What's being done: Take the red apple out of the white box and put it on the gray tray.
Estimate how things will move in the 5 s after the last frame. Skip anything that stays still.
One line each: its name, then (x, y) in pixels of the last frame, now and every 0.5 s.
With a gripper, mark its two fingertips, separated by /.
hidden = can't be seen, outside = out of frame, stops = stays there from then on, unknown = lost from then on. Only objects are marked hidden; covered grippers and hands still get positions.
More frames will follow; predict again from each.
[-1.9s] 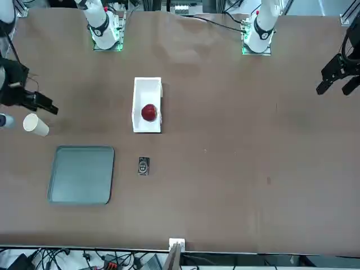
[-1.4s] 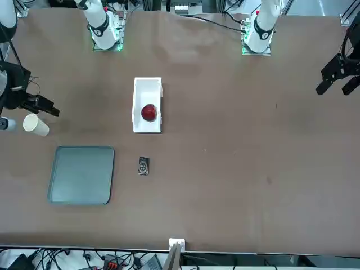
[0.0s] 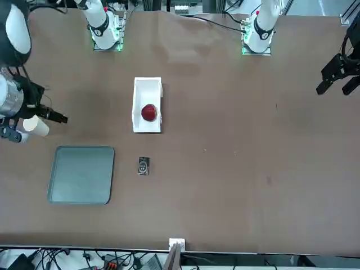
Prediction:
left gripper: (66, 121)/(66, 119) (74, 130)/(77, 126) (84, 136)/(89, 132) (99, 133)/(103, 130) (114, 130)/(118, 128) (123, 130)/(127, 128) (134, 126)/(137, 124) (141, 121)/(145, 119) (144, 120)/(149, 118) (145, 121)/(151, 118) (146, 122)/(153, 118)

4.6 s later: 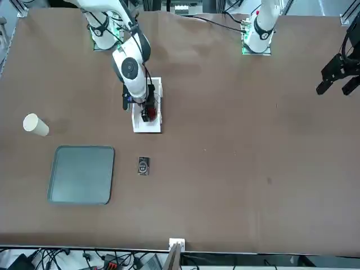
red apple: (149, 113) (150, 113) (145, 112) (139, 112) (127, 116) (110, 125) (95, 137) (84, 158) (81, 164) (79, 165) (76, 166)
left gripper: (145, 121)/(151, 118) (147, 122)/(153, 118) (141, 121)/(148, 117) (136, 120)/(142, 115) (126, 124)/(131, 119) (111, 132)/(115, 126) (98, 142)/(100, 136) (88, 161)/(88, 156) (87, 167)/(86, 162) (85, 168)/(84, 164) (84, 169)/(83, 165)

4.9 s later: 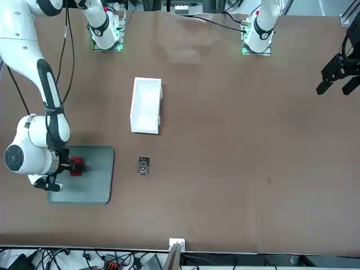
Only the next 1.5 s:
left gripper: (84, 169)/(83, 165) (84, 172)/(82, 167) (62, 171)/(62, 165) (48, 135)/(49, 130)

